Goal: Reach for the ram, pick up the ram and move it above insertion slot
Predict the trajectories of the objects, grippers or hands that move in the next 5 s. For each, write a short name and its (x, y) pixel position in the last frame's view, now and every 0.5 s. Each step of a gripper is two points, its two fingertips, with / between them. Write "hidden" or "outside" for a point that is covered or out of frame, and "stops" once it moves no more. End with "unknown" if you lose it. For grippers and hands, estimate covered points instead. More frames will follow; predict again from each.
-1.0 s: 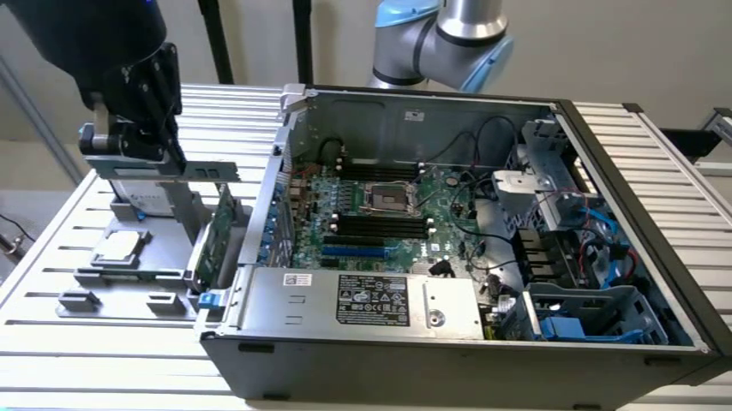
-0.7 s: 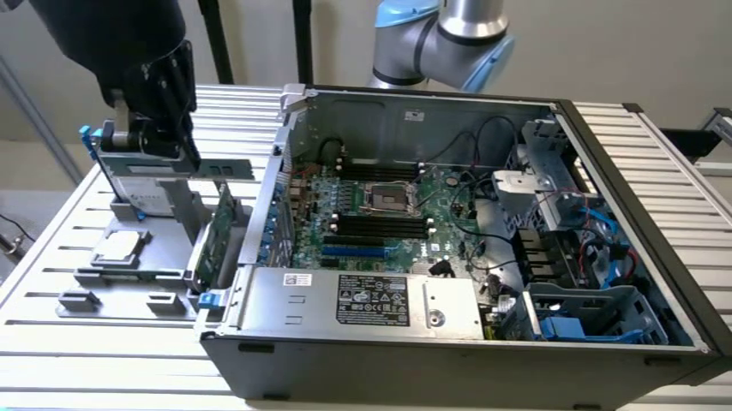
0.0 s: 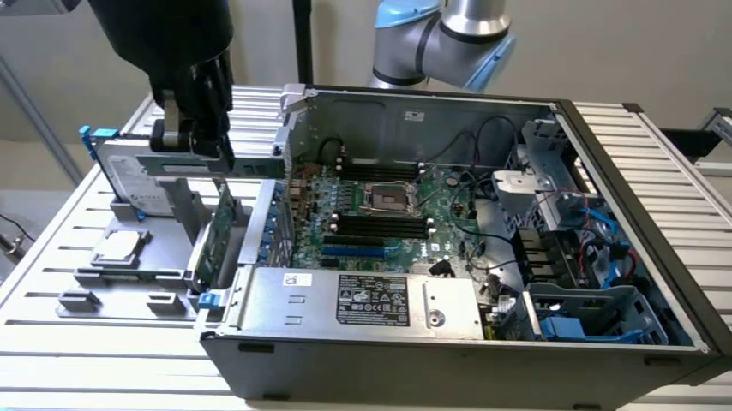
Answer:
green RAM stick: (213, 167) (236, 167) (258, 166) (278, 162) (298, 157) (318, 153) (329, 146) (342, 139) (353, 134) (365, 133) (377, 131)
gripper: (236, 165)/(235, 167) (260, 166)/(260, 168) (285, 167)/(285, 169) (309, 166)/(309, 168) (328, 161)/(328, 164) (340, 154)/(340, 156) (351, 146)/(351, 148) (361, 139)/(361, 141) (372, 133)/(372, 135) (384, 131)/(384, 133) (395, 131)/(396, 133)

